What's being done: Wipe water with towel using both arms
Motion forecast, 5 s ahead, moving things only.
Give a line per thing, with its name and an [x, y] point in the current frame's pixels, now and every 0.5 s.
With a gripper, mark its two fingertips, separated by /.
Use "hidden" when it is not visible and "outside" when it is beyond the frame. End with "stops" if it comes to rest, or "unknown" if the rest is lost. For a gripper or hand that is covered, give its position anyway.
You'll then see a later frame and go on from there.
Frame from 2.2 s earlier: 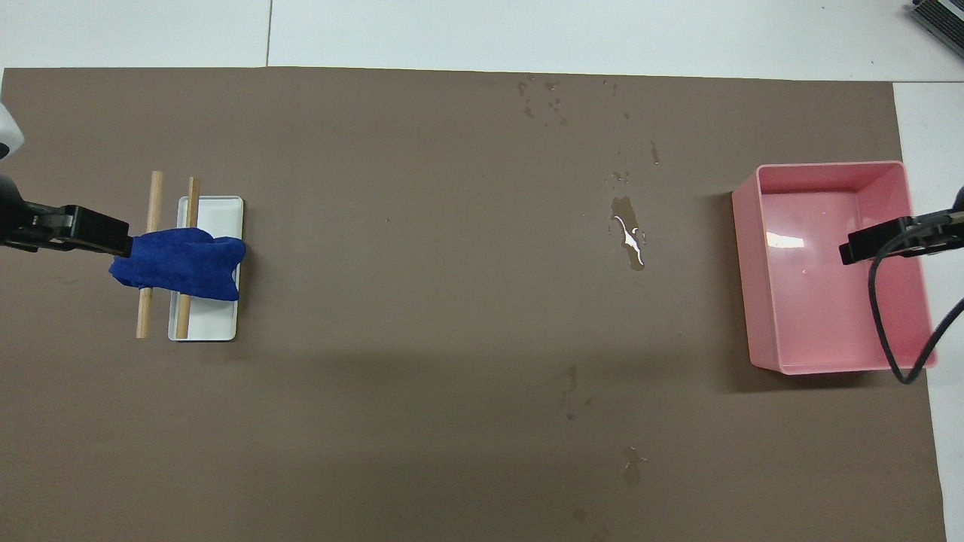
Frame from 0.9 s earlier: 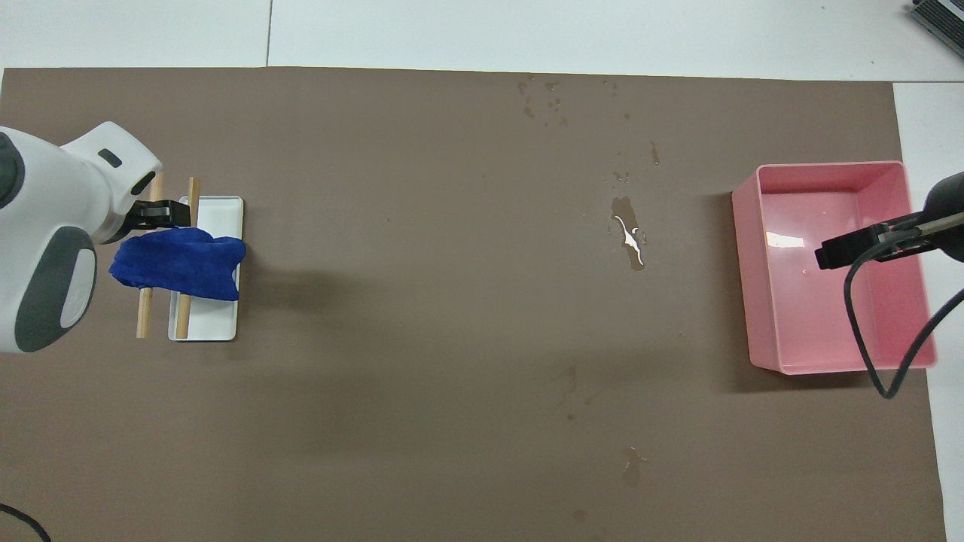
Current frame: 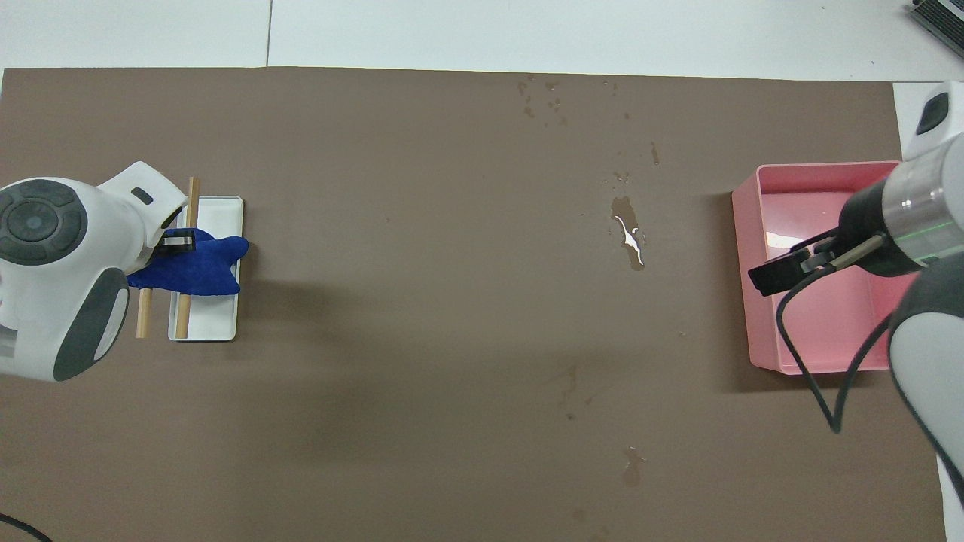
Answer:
blue towel: [187, 263] [184, 260] [183, 257] [287, 237] [388, 255] [483, 275] [493, 289] [493, 282] [497, 281] [525, 288] [557, 296]
robot's left gripper: [173, 244]/[126, 247] [149, 243]/[135, 243] [160, 235]/[148, 239] [245, 208]/[242, 221] [366, 202]/[366, 217] [457, 260]/[457, 275] [476, 279]/[475, 293] [479, 276]/[478, 291] [486, 275]/[486, 289] [491, 248]/[490, 296] [507, 255]/[500, 337]
robot's right gripper: [832, 243]/[760, 277] [771, 256]/[703, 296] [692, 266]/[631, 314] [627, 265]/[563, 308] [570, 268]/[507, 309] [551, 268]/[490, 309] [551, 262]/[492, 304] [534, 275]/[491, 299] [523, 281]/[502, 293] [521, 288]/[512, 293] [570, 294]/[564, 300]

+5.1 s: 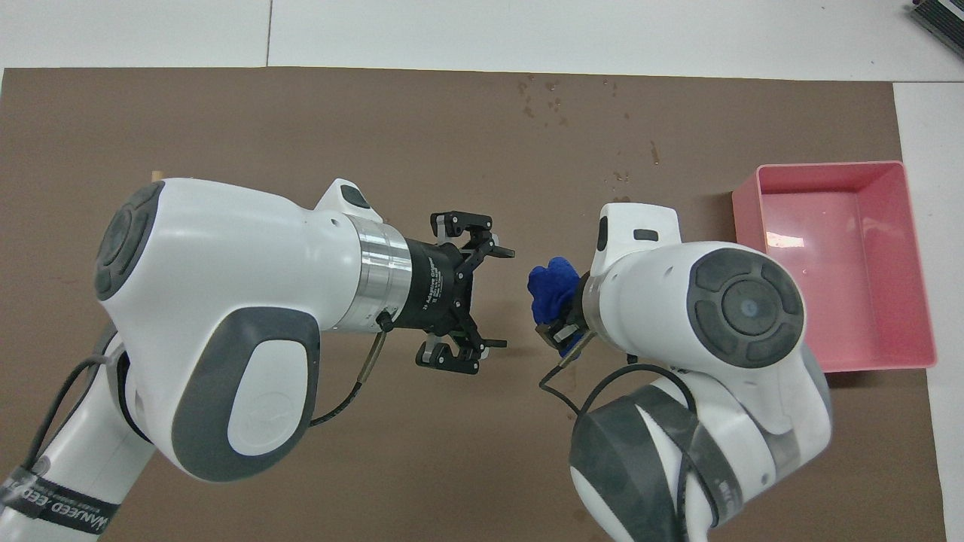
blue towel: [560, 297] [654, 292] [643, 272] [634, 256] [631, 224] [632, 192] [626, 188] [624, 186] [622, 185] [615, 192] [600, 210]
robot's left gripper: [507, 254]/[500, 336] [451, 228]/[441, 305] [337, 168]/[314, 240] [267, 172]/[215, 218] [158, 220]/[81, 224] [147, 232]/[69, 230] [141, 234]/[62, 232] [140, 239]/[62, 237] [119, 261]/[34, 258] stops
robot's right gripper: [579, 297]/[572, 303] [671, 283]/[665, 289] [653, 262]/[648, 266] [645, 231]/[640, 236] [644, 197]/[639, 202] [648, 161]/[643, 166] [641, 158]/[637, 164] [631, 161]/[626, 166] [630, 162]/[625, 166] [627, 173]/[621, 177] [614, 197]/[609, 199]

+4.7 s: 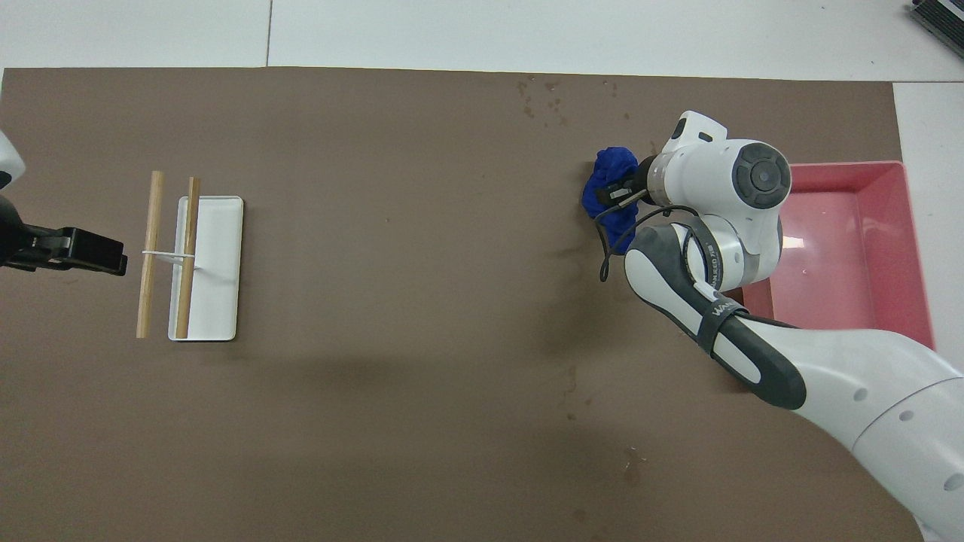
blue towel: [612, 197] [591, 219] [580, 232] [596, 237] [623, 245] [663, 242] [672, 228] [648, 236] [630, 249] [611, 262] [627, 237]
robot's right gripper: [624, 179]/[618, 182] [605, 210]/[599, 212] [590, 223]/[584, 223] [611, 224]/[605, 227] [647, 245]/[647, 245] [700, 238]/[700, 238] [702, 205]/[702, 205] [646, 240]/[646, 240] [622, 259]/[622, 259] [599, 269]/[599, 269] [630, 242]/[630, 242]

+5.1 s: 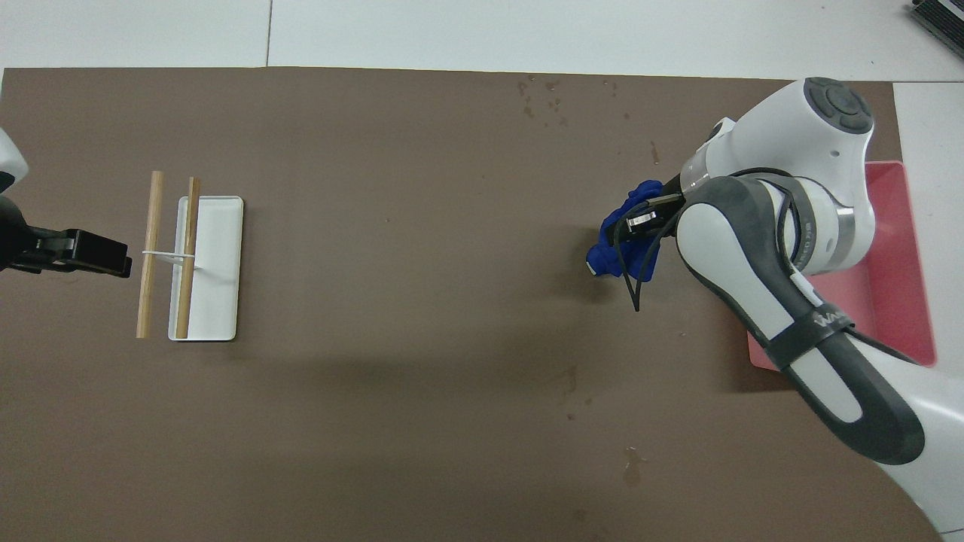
blue towel: [630, 233] [734, 226] [843, 222] [843, 234] [838, 246] [809, 254] stops
robot's right gripper: [634, 240]/[634, 240] [705, 224]/[705, 224] [856, 231]/[856, 231] [887, 235]/[887, 235] [853, 254]/[853, 254] [876, 240]/[844, 264] [892, 222]/[841, 256] [856, 223]/[791, 253] [857, 244]/[786, 276] [835, 249]/[765, 275] [840, 221]/[769, 246]

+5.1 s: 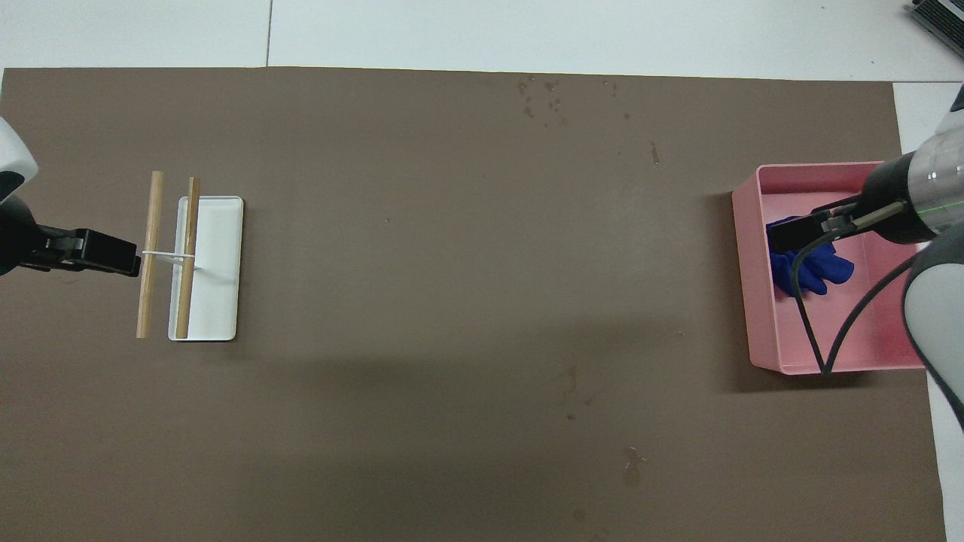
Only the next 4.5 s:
robot's right gripper: [847, 213]/[775, 237] [859, 213]/[788, 234] [862, 215]/[792, 235] [857, 215]/[788, 236] [859, 228]/[790, 248] [864, 237]/[794, 258] [882, 232]/[809, 254] [888, 226]/[813, 248] stops

